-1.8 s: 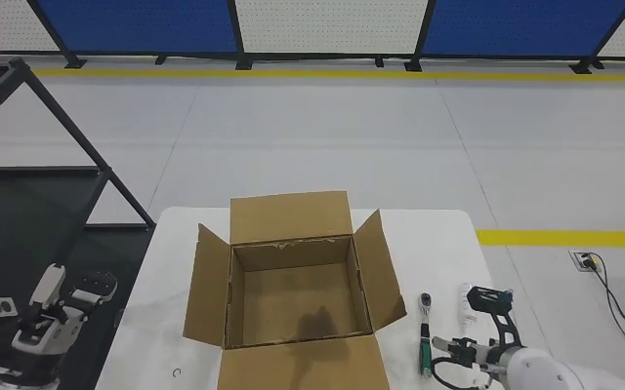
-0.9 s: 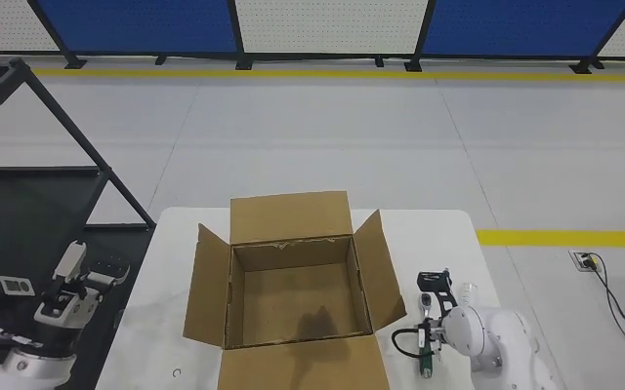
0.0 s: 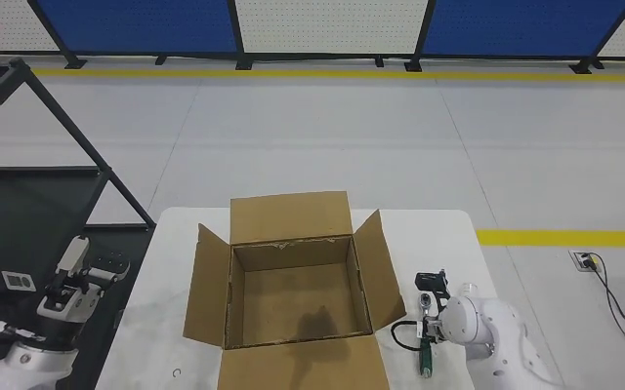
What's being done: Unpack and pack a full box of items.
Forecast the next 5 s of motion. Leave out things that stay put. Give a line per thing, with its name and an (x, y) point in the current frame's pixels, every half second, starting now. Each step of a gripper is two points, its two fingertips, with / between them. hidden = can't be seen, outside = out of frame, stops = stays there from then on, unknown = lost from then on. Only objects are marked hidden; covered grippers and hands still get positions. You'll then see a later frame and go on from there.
green-handled ratchet wrench: (425, 335) (432, 328) (443, 300) (454, 273) (422, 252) (318, 249) (308, 285) (307, 294) stops
robot's left gripper: (118, 255)/(78, 239) (111, 257)/(67, 243) (98, 263)/(41, 255) (86, 273)/(23, 268) stops
robot's right gripper: (418, 330)/(432, 331) (431, 322)/(433, 322) (457, 283)/(459, 283) (451, 265)/(454, 264) (418, 246)/(420, 245) (295, 238)/(296, 236) (292, 280)/(293, 278) (297, 293)/(298, 291) (297, 298)/(303, 287) (291, 293)/(299, 279) (286, 285)/(297, 266)

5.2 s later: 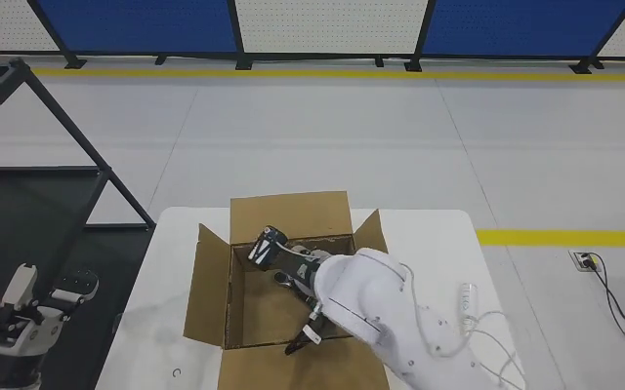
small white bottle: (468, 309) hidden (468, 309) (468, 309) (468, 309) (468, 309) (466, 309) (459, 244) (352, 245) (299, 279) hidden
robot's right gripper: (289, 271)/(300, 254) (361, 217)/(394, 195) (461, 254)/(500, 248) (460, 304)/(496, 306) (458, 299)/(489, 303) (458, 302)/(478, 305) (456, 304)/(474, 307) (447, 239)/(468, 235) (307, 251)/(322, 229) (294, 290)/(303, 272) (308, 289)/(317, 274)

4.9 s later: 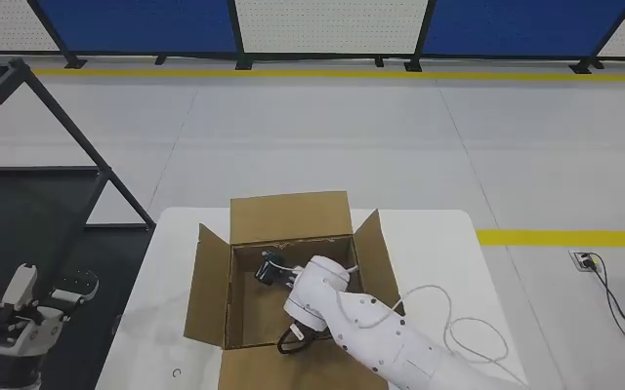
robot's right gripper: (306, 289)/(315, 273) (311, 288)/(320, 274) (306, 286)/(316, 270) (305, 284)/(320, 264) (290, 283)/(313, 253) (300, 267)/(355, 216) (359, 242)/(414, 218) (357, 246)/(406, 236) (371, 246)/(378, 246) (382, 244)/(382, 244) (391, 258)/(391, 258)

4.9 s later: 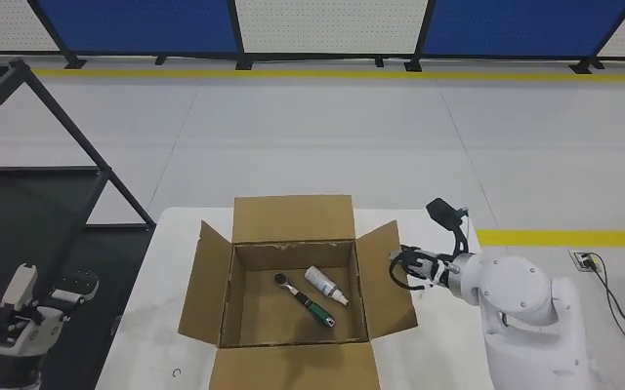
robot's left gripper: (86, 273)/(23, 268) (86, 273)/(23, 268) (92, 274)/(35, 267) (155, 287)/(137, 282) (191, 293)/(182, 289) (221, 307)/(222, 307) (236, 312)/(246, 308) (234, 310)/(246, 304) (237, 315)/(254, 307) (226, 307)/(236, 303) (189, 348)/(176, 355)
robot's right gripper: (390, 254)/(391, 255) (388, 252)/(410, 264) (379, 249)/(417, 267) (350, 264)/(384, 271) (319, 269)/(348, 271) (305, 273)/(328, 279) (294, 266)/(320, 276) (295, 267)/(321, 280) (292, 270)/(321, 284) (308, 246)/(326, 263) (333, 212)/(350, 234)

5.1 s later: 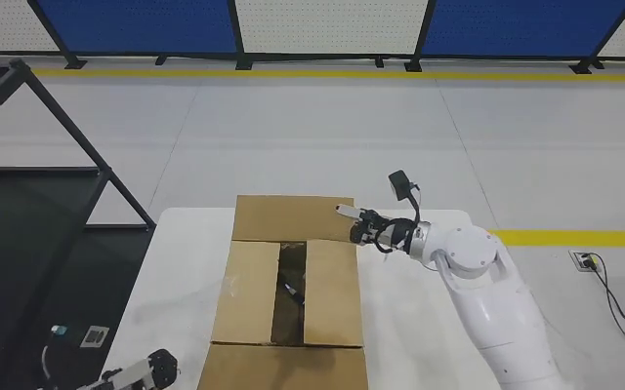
robot's left gripper: (174, 361)/(146, 365) (156, 375)/(121, 374) outside/(172, 388) outside (201, 382)/(182, 367) (213, 350)/(188, 337) (221, 334)/(212, 318) (223, 332)/(220, 313) (226, 332)/(225, 309) (226, 331)/(227, 305) (227, 338)/(226, 316)
robot's right gripper: (338, 207)/(354, 231) (339, 206)/(355, 231) (355, 198)/(367, 221) (348, 192)/(351, 217) (348, 189)/(345, 208) (332, 213)/(336, 224) (331, 228)/(338, 236) (338, 232)/(345, 258) (341, 243)/(345, 270) (346, 237)/(346, 266) (344, 248)/(345, 279)

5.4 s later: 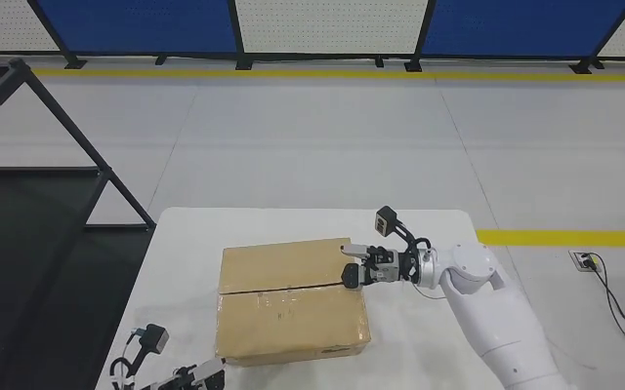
robot's left gripper: (220, 373)/(221, 360) (226, 356)/(226, 337) (215, 343)/(203, 324) (170, 333)/(135, 312) (167, 330)/(137, 300) (187, 320)/(166, 284) (180, 306)/(149, 271) (162, 289)/(118, 259) (182, 304)/(150, 269) (190, 301)/(165, 264) (185, 286)/(159, 251)

